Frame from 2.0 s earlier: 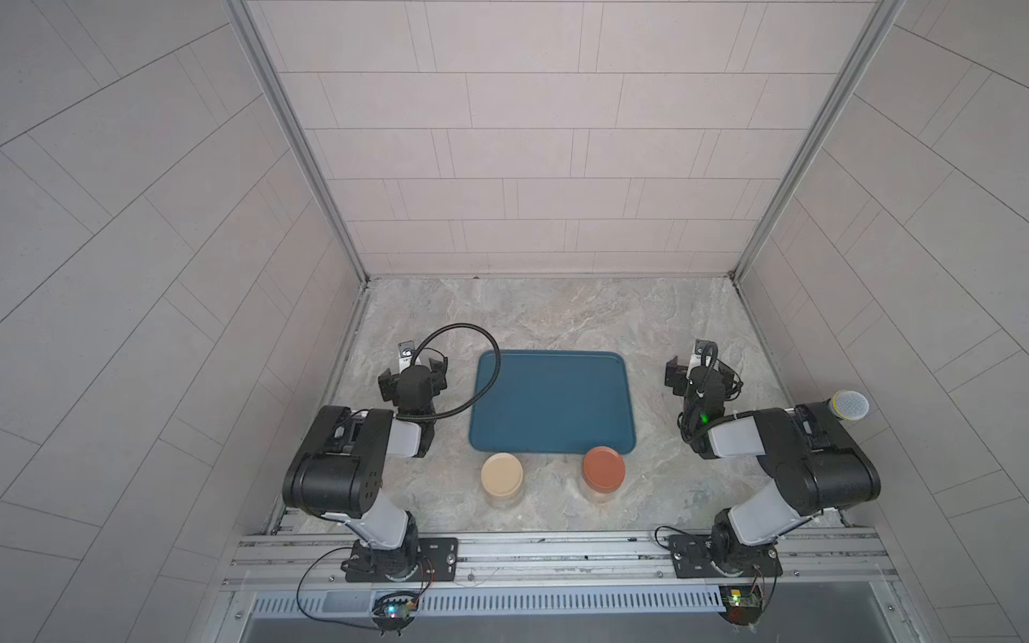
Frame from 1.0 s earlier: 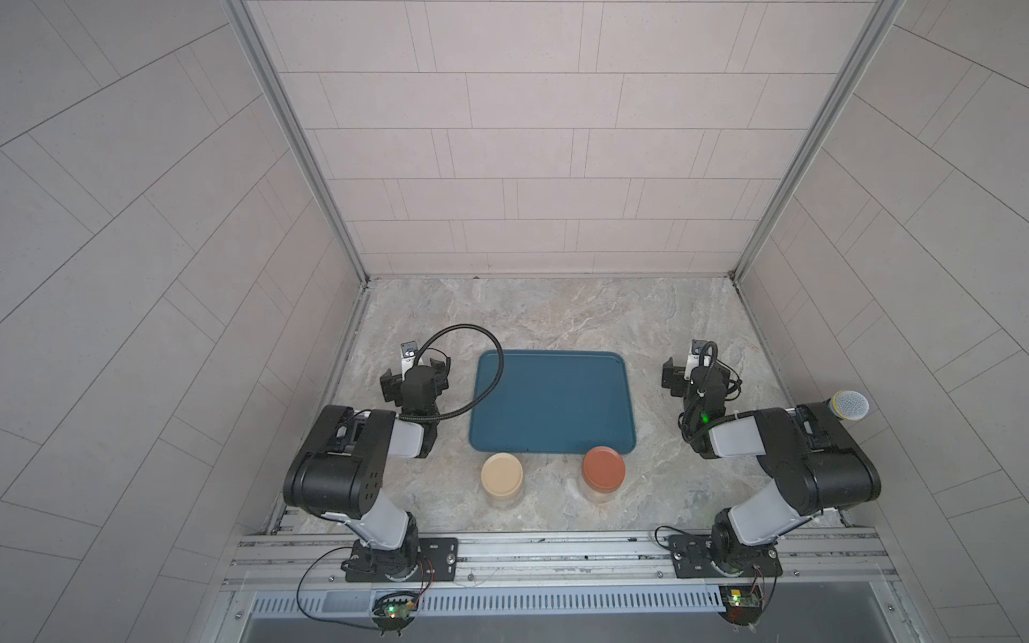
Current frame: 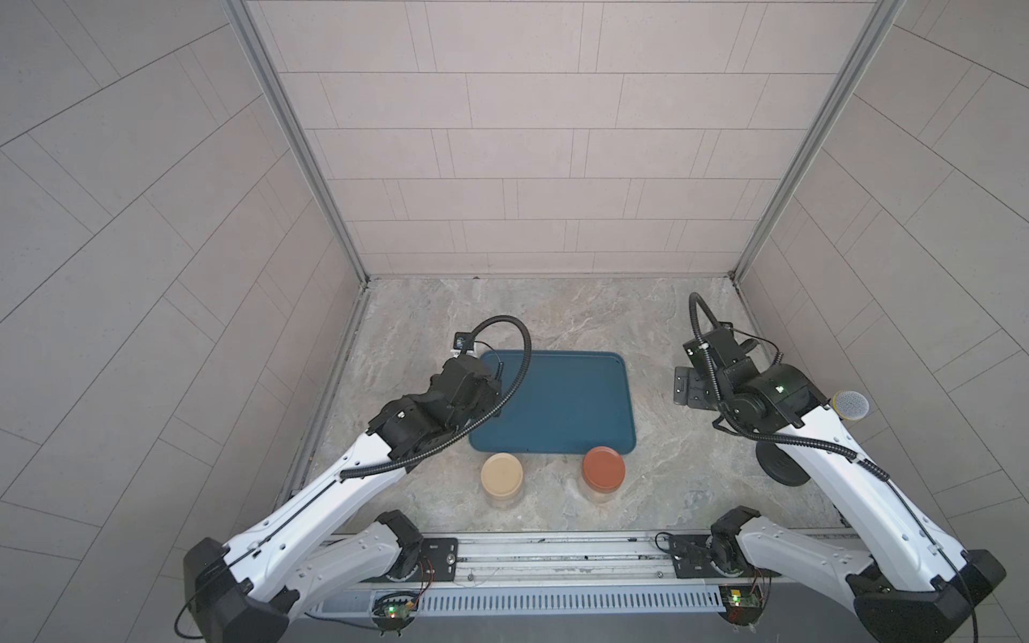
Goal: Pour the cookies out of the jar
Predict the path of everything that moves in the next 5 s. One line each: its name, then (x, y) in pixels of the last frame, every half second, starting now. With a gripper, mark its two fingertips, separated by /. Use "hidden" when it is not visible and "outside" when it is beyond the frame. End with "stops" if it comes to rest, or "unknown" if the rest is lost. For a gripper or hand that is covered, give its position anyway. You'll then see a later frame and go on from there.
clear plastic cookie jar: (601, 477) (601, 477) (601, 477) (601, 477) (601, 477) (601, 477) (616, 407) (600, 408) (584, 406) (580, 405) (572, 402)
red-brown jar lid: (603, 468) (603, 468) (603, 468) hidden hidden hidden (625, 397) (609, 395) (596, 393) (591, 390) (581, 387)
pile of small orange cookies: hidden hidden hidden hidden hidden hidden (609, 413) (595, 418) (580, 413) (577, 413) (569, 410)
left gripper: (452, 379)/(500, 373) (460, 383)/(500, 379) (467, 393)/(492, 401) (466, 394)/(488, 404) (463, 391)/(485, 403) (460, 389)/(482, 402) (508, 370)/(527, 373) (550, 387)/(577, 413) (563, 396)/(591, 428) stops
right gripper: (677, 383)/(725, 386) (635, 421)/(677, 421) (590, 469)/(631, 461) (582, 482)/(622, 468) (585, 485)/(621, 466) (587, 489)/(621, 465) (608, 413)/(637, 386) (587, 403)/(617, 383) (571, 400)/(603, 379) (563, 398)/(597, 377) (558, 393)/(589, 374)

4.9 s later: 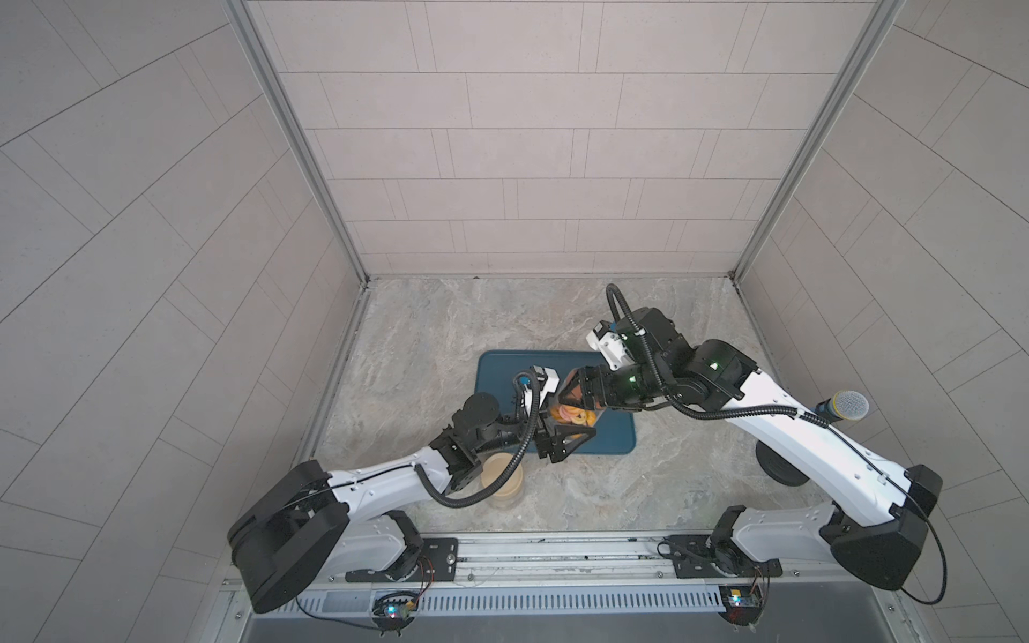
clear plastic cookie jar: (577, 403) (553, 397) (544, 398) (543, 397) (542, 397) (547, 394) (537, 389) (541, 398) stops
red-brown jar lid: (587, 389) (560, 380) (550, 380) (548, 378) (548, 378) (553, 371) (543, 368) (549, 380) stops
pile of small orange cookies: (574, 412) (551, 406) (543, 408) (542, 407) (541, 407) (544, 403) (535, 397) (539, 406) stops
left gripper: (564, 400)/(595, 431) (538, 398)/(575, 420) (528, 400)/(566, 419) (527, 400)/(564, 420) (525, 399)/(563, 420) (538, 397)/(565, 416) (526, 392)/(558, 410) (523, 399)/(559, 420) stops
right gripper: (559, 395)/(593, 376) (550, 382)/(571, 365) (539, 374)/(562, 361) (531, 374)/(559, 363) (528, 375)/(557, 363) (537, 369)/(556, 359) (574, 346)/(590, 338) (544, 373)/(567, 360) (529, 378)/(558, 365) stops

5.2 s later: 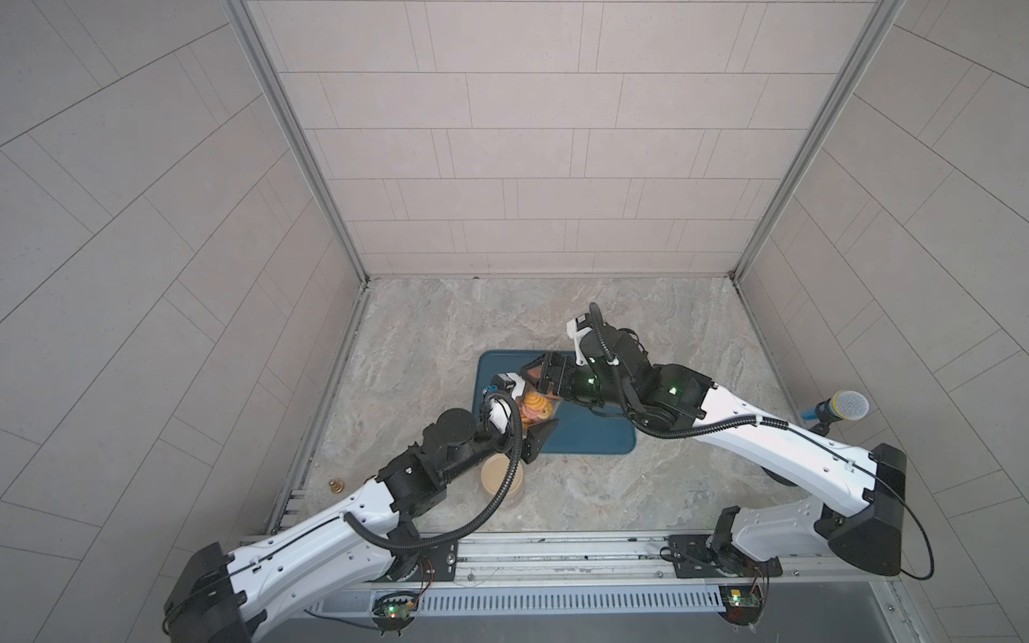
clear plastic cookie jar: (539, 399) (545, 396) (557, 399) (562, 402) (558, 412) (526, 400) (514, 403) (515, 403) (519, 403) (543, 401) (575, 399)
red-brown jar lid: (545, 378) (552, 375) (567, 375) (577, 370) (603, 338) hidden hidden hidden (680, 429) stops
pile of small orange cookies: (535, 407) (543, 407) (554, 409) (559, 411) (555, 416) (526, 407) (513, 410) (513, 410) (518, 409) (542, 405) (574, 400)
left gripper: (519, 399)/(556, 420) (536, 401)/(567, 420) (549, 403)/(575, 421) (554, 404)/(578, 422) (550, 412)/(576, 432) (515, 403)/(551, 420) (500, 408)/(539, 421) (500, 408)/(539, 421) (505, 407)/(543, 421) (528, 399)/(565, 420) (559, 391)/(588, 420)
right gripper: (523, 376)/(551, 363) (531, 371)/(550, 362) (548, 372)/(562, 362) (558, 368)/(573, 358) (584, 333)/(600, 326) (646, 379)/(661, 365) (662, 415)/(673, 395) (657, 417)/(670, 395) (656, 417)/(669, 393) (670, 410)/(680, 385) (679, 416)/(688, 390)

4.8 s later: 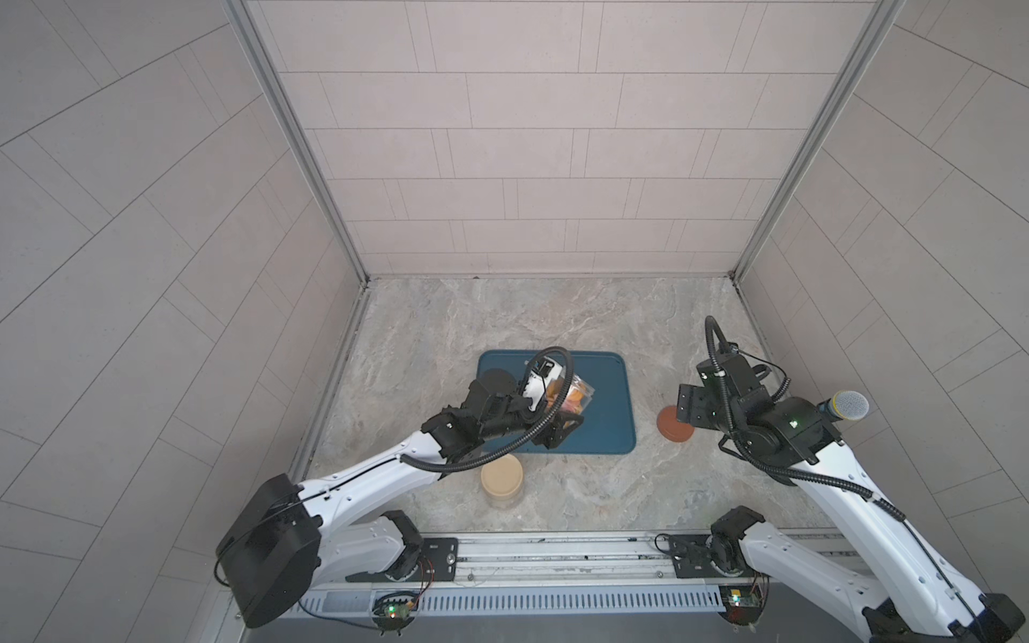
clear plastic cookie jar: (568, 400) (588, 397) (595, 397) (588, 399) (581, 401) (580, 409) (582, 417) (584, 410) (594, 405) (591, 403) (564, 386)
pile of small orange cookies: (566, 400) (590, 399) (598, 399) (594, 402) (590, 405) (590, 411) (593, 415) (598, 408) (605, 407) (604, 407) (596, 403)
left gripper: (551, 394)/(584, 420) (576, 386)/(598, 421) (584, 383)/(605, 420) (576, 385)/(602, 418) (569, 387)/(599, 417) (562, 401)/(602, 417) (557, 421)/(606, 415) (563, 426)/(608, 401) (576, 425)/(615, 391) (572, 424)/(610, 388) (548, 404)/(583, 380)

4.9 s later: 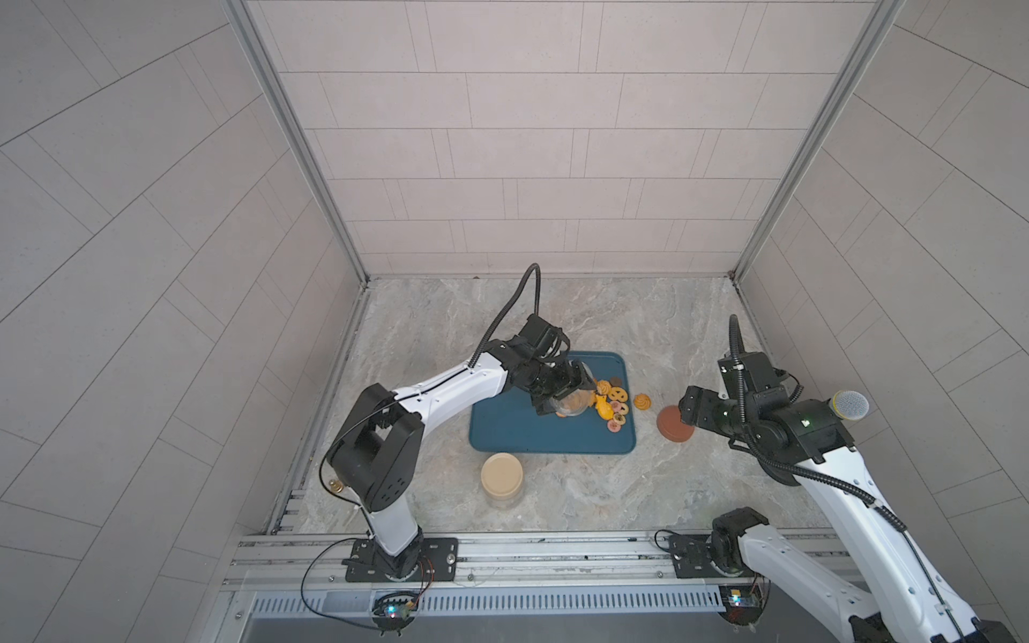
clear plastic cookie jar: (568, 391) (550, 367) (558, 372) (566, 377) (573, 384) (579, 389) hidden hidden (619, 468) (619, 468) (626, 474)
left gripper: (550, 412)/(587, 378) (542, 373)/(568, 389) (553, 374)/(578, 391) (563, 376)/(588, 393) (574, 384)/(596, 399) (574, 389)/(593, 402) (532, 383)/(553, 392) (491, 377)/(513, 382) (461, 382)/(488, 384) stops
right gripper: (680, 415)/(691, 387) (656, 402)/(674, 384) (624, 389)/(644, 375) (595, 378)/(618, 367) (581, 373)/(602, 361) (574, 375)/(595, 363) (598, 410)/(618, 395) (622, 446)/(642, 426) (613, 470)/(641, 453) (597, 476)/(634, 465) (599, 471)/(640, 464)

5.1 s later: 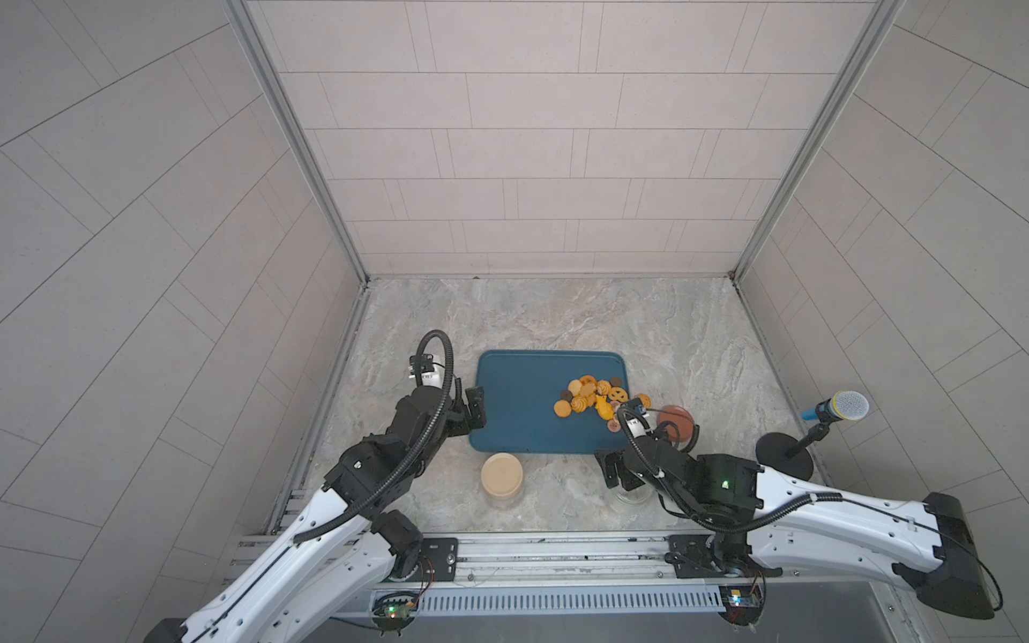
cookie jar with beige lid: (502, 479) (502, 479) hidden hidden hidden hidden hidden (580, 419) (571, 419) (563, 418) (556, 419)
left gripper: (457, 381)/(481, 389) (437, 395)/(463, 418) (423, 408)/(449, 428) (428, 410)/(453, 431) (431, 410)/(457, 431) (479, 410)/(507, 435) (527, 410)/(557, 439) (561, 411)/(592, 442) (554, 414)/(586, 444) (547, 418)/(580, 445) (537, 419)/(574, 443)
right gripper: (601, 469)/(641, 463) (537, 487)/(576, 495) (479, 498)/(519, 494) (478, 501)/(518, 493) (481, 498)/(521, 490) (516, 467)/(552, 456) (550, 437)/(582, 422) (573, 414)/(602, 396) (565, 411)/(594, 392) (556, 408)/(585, 387) (557, 394)/(585, 381)

